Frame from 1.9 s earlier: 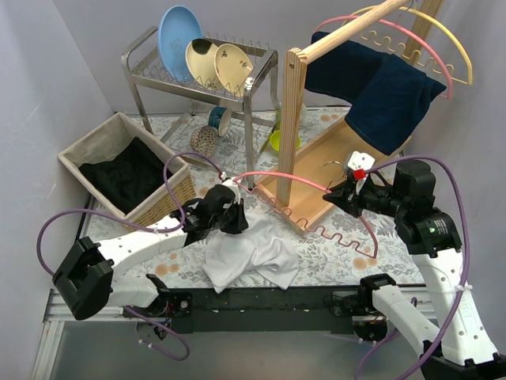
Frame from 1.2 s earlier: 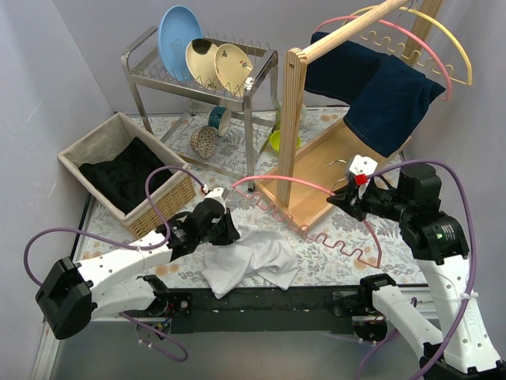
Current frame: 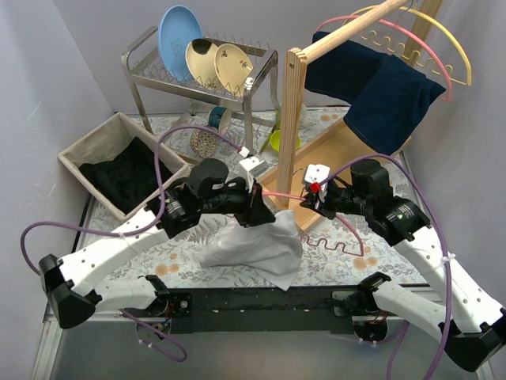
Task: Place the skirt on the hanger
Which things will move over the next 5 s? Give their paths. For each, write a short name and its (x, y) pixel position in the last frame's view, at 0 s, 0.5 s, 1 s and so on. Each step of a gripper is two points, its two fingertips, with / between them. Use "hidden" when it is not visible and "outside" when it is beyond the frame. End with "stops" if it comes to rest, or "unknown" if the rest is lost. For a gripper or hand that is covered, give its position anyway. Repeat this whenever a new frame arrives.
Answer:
white skirt: (258, 247) (263, 249) (264, 249) (265, 252) (266, 255) (262, 259) stops
pink hanger: (304, 221) (301, 224) (300, 224) (300, 227) (299, 229) (299, 230) (292, 236) (287, 254) (286, 263) (287, 271) (284, 267)
robot's left gripper: (275, 218)/(276, 220) (292, 222)/(294, 223) (288, 215)/(289, 215) (271, 217)/(286, 224) (247, 242)/(256, 244) (253, 201)/(269, 207) (230, 228)/(234, 229) (229, 210)/(240, 213) (249, 234)/(260, 241) (245, 243)/(256, 249) (251, 245)/(263, 252)
robot's right gripper: (300, 201)/(301, 199) (302, 204)/(302, 203) (301, 205)/(302, 204) (302, 206)/(303, 204) (301, 212)/(302, 210) (302, 215)/(302, 213) (297, 202)/(298, 200) (288, 240)/(288, 238) (285, 247)/(285, 246) (289, 255)/(290, 254) (288, 252)/(289, 252)

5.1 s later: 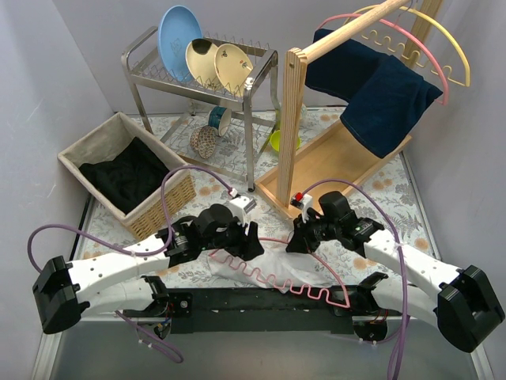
white skirt: (265, 261) (265, 261) (265, 261) (265, 261) (265, 256) (256, 250) (248, 243) (248, 253) stops
pink hanger: (283, 266) (283, 264) (282, 262) (282, 262) (282, 262) (283, 259) (283, 257) stops
robot's left gripper: (251, 243)/(263, 250) (252, 245)/(264, 252) (255, 237)/(267, 244) (254, 242)/(260, 246) (260, 227)/(261, 228) (216, 221)/(217, 220) (198, 242)/(207, 237) (262, 247)/(280, 263) (276, 253)/(287, 275) (263, 257)/(271, 273) (268, 268)/(269, 269)
robot's right gripper: (286, 248)/(287, 247) (288, 240)/(289, 240) (288, 243)/(289, 242) (288, 243)/(288, 242) (288, 241)/(289, 240) (288, 239)/(289, 238) (291, 235)/(292, 235) stops

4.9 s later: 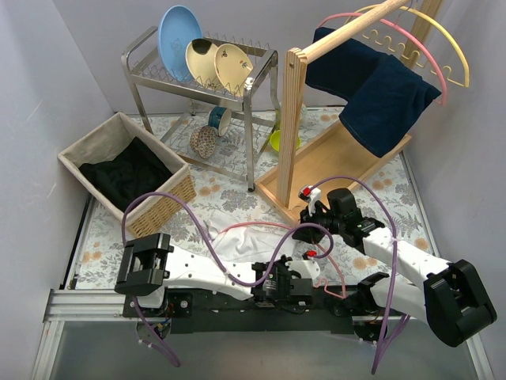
white skirt: (251, 253) (258, 257) (268, 264) (274, 264) (276, 261) (277, 262) (282, 263) (294, 268) (291, 266) (290, 257) (292, 264)
pink hanger: (284, 254) (286, 254) (289, 251) (295, 242) (297, 238) (298, 238) (298, 240) (293, 239) (293, 233) (296, 230) (303, 236)
robot's left gripper: (267, 267)/(268, 268) (281, 276)/(282, 278) (284, 290)/(287, 297) (275, 271)/(289, 294) (311, 271)/(327, 283) (313, 270)/(315, 270) (301, 254)/(302, 254) (313, 262)/(315, 263) (318, 268)/(320, 269) (251, 255)/(273, 262) (229, 229)/(243, 230)
robot's right gripper: (293, 235)/(294, 234) (293, 236)/(294, 235) (295, 231)/(296, 230) (301, 220)/(302, 218) (302, 217)/(303, 216) (302, 216)/(303, 215) (301, 221)/(302, 220) (295, 218)/(296, 217) (296, 213)/(296, 212) (301, 208)/(302, 206) (301, 215)/(301, 214)

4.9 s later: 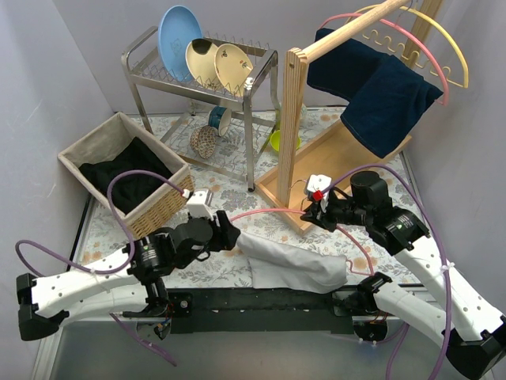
white skirt: (292, 264) (293, 264) (290, 260) (290, 260) (279, 247) (275, 247) (277, 249) (277, 244) (277, 243) (278, 245) (281, 248)
pink hanger: (303, 236) (304, 234) (304, 230) stops
robot's left gripper: (224, 230)/(239, 230) (233, 233)/(248, 236) (234, 247)/(246, 249) (244, 242)/(248, 243) (232, 225)/(234, 225) (216, 226)/(224, 227) (232, 211)/(255, 220) (299, 255)/(324, 280) (320, 244)/(336, 256) (328, 247)/(330, 248) (334, 252)/(335, 253)
robot's right gripper: (301, 215)/(301, 214) (303, 213)/(304, 211) (304, 210)/(305, 208) stops

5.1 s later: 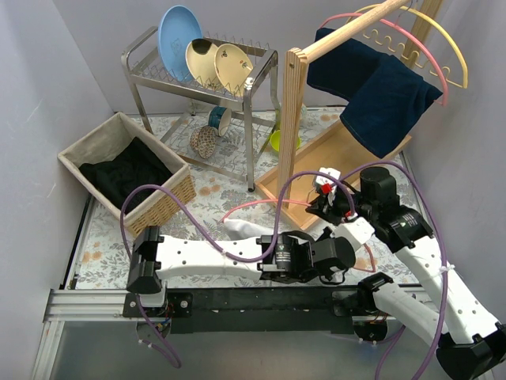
white skirt: (281, 249) (300, 271) (296, 271) (298, 271) (305, 275) (310, 273) (305, 267) (299, 272) (295, 273) stops
pink hanger: (303, 230) (300, 236) (300, 236) (304, 240) (315, 244) (322, 242) (318, 236) (314, 238) (314, 242) (318, 245) (323, 248)
robot's left gripper: (335, 253)/(337, 255) (348, 248)/(349, 250) (343, 243)/(356, 258) (266, 212)/(289, 234) (215, 211)/(240, 232) (195, 222)/(209, 255) (224, 236)/(237, 271) (236, 254)/(237, 258) (225, 238)/(226, 240) (226, 222)/(227, 224) (221, 203)/(233, 215)
robot's right gripper: (305, 208)/(306, 206) (300, 218)/(300, 216) (301, 216)/(302, 214) (303, 218)/(304, 217) (314, 221)/(314, 219) (323, 219)/(323, 217) (319, 214)/(319, 212) (317, 214)/(317, 212) (317, 220)/(317, 218) (322, 223)/(322, 221) (330, 226)/(330, 223)

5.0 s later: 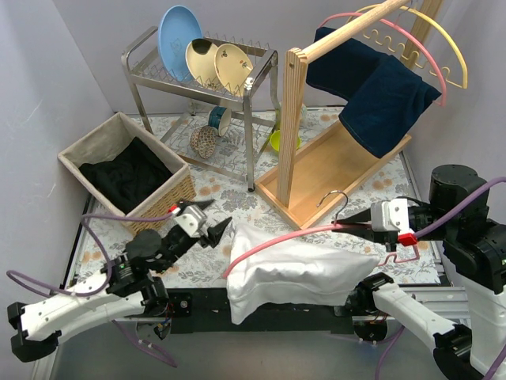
white skirt: (292, 274) (296, 254) (295, 233) (294, 233) (292, 232) (296, 235) (303, 257) (294, 269) (277, 262) (283, 248) (297, 241)
pink hanger: (323, 248) (323, 225) (323, 210) (322, 208) (322, 205) (324, 210) (325, 227) (314, 233) (297, 230) (301, 229) (313, 231)
robot's left gripper: (215, 200)/(232, 216) (189, 199)/(212, 217) (232, 228)/(248, 243) (253, 248)/(253, 249) (248, 261)/(248, 262) (232, 242)/(246, 257) (252, 209)/(271, 233) (273, 236)/(275, 238) (245, 221)/(247, 224) (243, 206)/(251, 222) (213, 188)/(238, 215)
robot's right gripper: (330, 225)/(330, 222) (328, 196)/(329, 194) (327, 188)/(328, 186) (325, 183)/(326, 181) (325, 176)/(326, 174) (327, 180)/(328, 178) (320, 211)/(320, 209) (317, 214)/(317, 212) (307, 233)/(305, 215) (312, 226)/(312, 223) (354, 234)/(354, 232)

